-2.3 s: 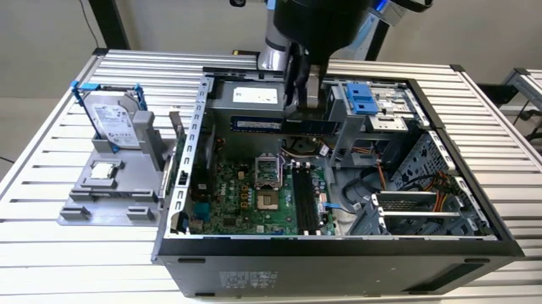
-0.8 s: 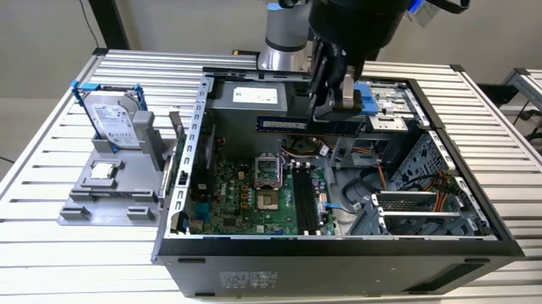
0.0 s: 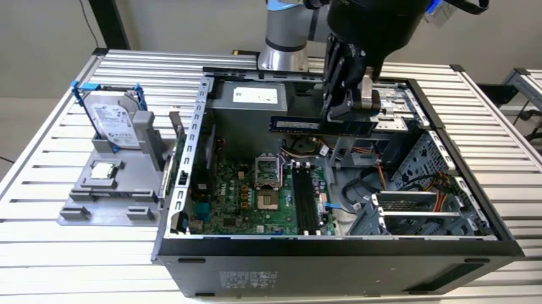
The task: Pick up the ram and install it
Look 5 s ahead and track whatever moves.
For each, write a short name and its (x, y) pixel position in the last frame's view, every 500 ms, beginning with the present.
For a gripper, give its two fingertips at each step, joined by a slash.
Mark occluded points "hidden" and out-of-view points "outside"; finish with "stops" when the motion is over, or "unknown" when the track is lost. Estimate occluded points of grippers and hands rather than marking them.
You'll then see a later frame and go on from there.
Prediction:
RAM stick: (322, 127) (324, 125) (326, 124) (328, 122) (328, 119) (328, 115) (328, 111) (328, 108) (328, 105) stops
gripper: (326, 127)/(326, 127) (332, 126)/(332, 126) (334, 126)/(334, 126) (333, 125)/(333, 125) (332, 120)/(332, 120) (331, 116)/(331, 116) (331, 112)/(331, 112) (331, 109)/(331, 109) (331, 106)/(331, 106) (330, 103)/(330, 103) (330, 101)/(330, 101)

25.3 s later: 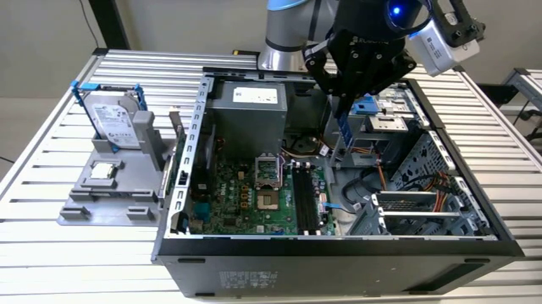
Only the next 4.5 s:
RAM stick: (340, 113) (340, 116) (340, 119) (340, 122) (340, 123) stops
gripper: (339, 114)/(339, 114) (339, 117)/(339, 117) (341, 120)/(341, 120) (341, 122)/(341, 122) (340, 122)/(340, 122) (340, 124)/(340, 124) stops

